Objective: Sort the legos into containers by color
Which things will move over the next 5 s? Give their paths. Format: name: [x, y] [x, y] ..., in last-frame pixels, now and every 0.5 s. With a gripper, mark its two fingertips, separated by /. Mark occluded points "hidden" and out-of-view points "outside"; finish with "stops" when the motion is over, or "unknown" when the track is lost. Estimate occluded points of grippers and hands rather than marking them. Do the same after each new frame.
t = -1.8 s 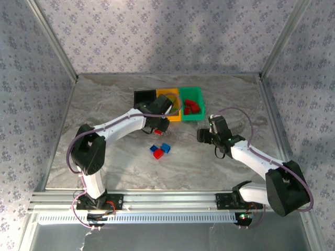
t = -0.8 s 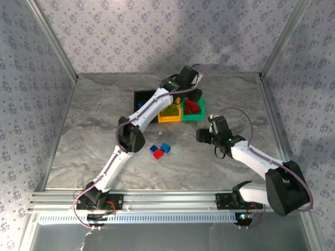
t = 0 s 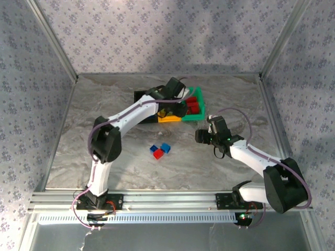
light blue lego brick: [165, 148] [165, 148] [165, 148] hidden hidden hidden hidden [149, 122] hidden [147, 109] [147, 109]
robot's left gripper: [176, 108]/[183, 112] [154, 127]/[162, 131] [138, 133]/[147, 136] [132, 136]/[140, 137] [125, 135]/[134, 135] [126, 135]/[134, 135] [126, 135]/[134, 135] [126, 135]/[134, 135] [125, 135]/[134, 135] [126, 135]/[134, 135] [129, 134]/[137, 134]
robot's right gripper: [198, 134]/[211, 135] [196, 136]/[209, 136] [173, 145]/[185, 140] [163, 148]/[173, 142] [161, 151]/[169, 144] [165, 150]/[172, 145] [166, 149]/[170, 146] [154, 131]/[159, 129] [147, 112]/[152, 110] [145, 114]/[153, 111] [161, 129]/[169, 125]

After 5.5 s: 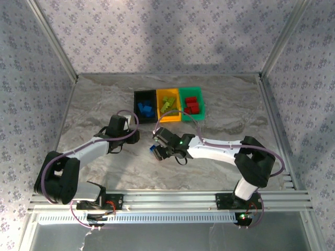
red square lego brick: [160, 152] hidden hidden hidden hidden hidden hidden hidden hidden [192, 103] [192, 103]
robot's left gripper: [129, 135]/[137, 135] [129, 135]/[137, 135] [129, 135]/[137, 135] [129, 134]/[137, 134] [129, 135]/[137, 135] [129, 135]/[137, 135] [129, 135]/[137, 135] [130, 136]/[138, 136] [134, 137]/[142, 137] [146, 141]/[154, 144] [149, 144]/[158, 147]
robot's right gripper: [158, 152]/[167, 146] [156, 156]/[166, 149] [157, 155]/[165, 151] [163, 147]/[169, 144] [191, 121]/[196, 122] [186, 102]/[192, 103] [183, 102]/[192, 104] [192, 116]/[202, 117] [202, 124]/[212, 124] stops

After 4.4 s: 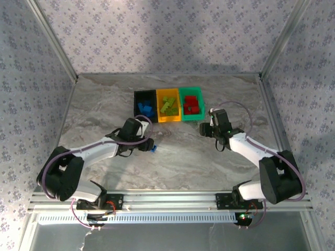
robot's left gripper: [144, 142]/[152, 144] [150, 144]/[158, 147] [151, 147]/[157, 150] [152, 146]/[156, 148] [150, 136]/[155, 138] [149, 119]/[154, 120] [139, 100]/[144, 101] [140, 100]/[145, 100] [140, 100]/[146, 101] [138, 102]/[148, 103] [129, 120]/[139, 120]
robot's right gripper: [203, 127]/[213, 127] [203, 127]/[214, 126] [203, 126]/[214, 126] [202, 128]/[213, 128] [200, 129]/[211, 129] [198, 130]/[209, 129] [196, 130]/[207, 129] stops

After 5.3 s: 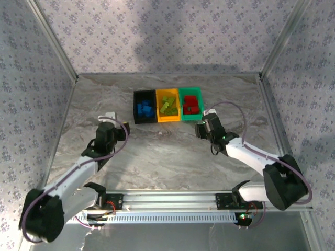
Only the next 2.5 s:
robot's left gripper: [112, 125]/[125, 123] [83, 134]/[102, 126] [83, 135]/[101, 128] [96, 123]/[114, 122] stops
robot's right gripper: [199, 127]/[211, 125] [226, 120]/[239, 123] [232, 112]/[250, 118] [225, 121]/[243, 123] [223, 122]/[241, 123] [223, 121]/[240, 122]

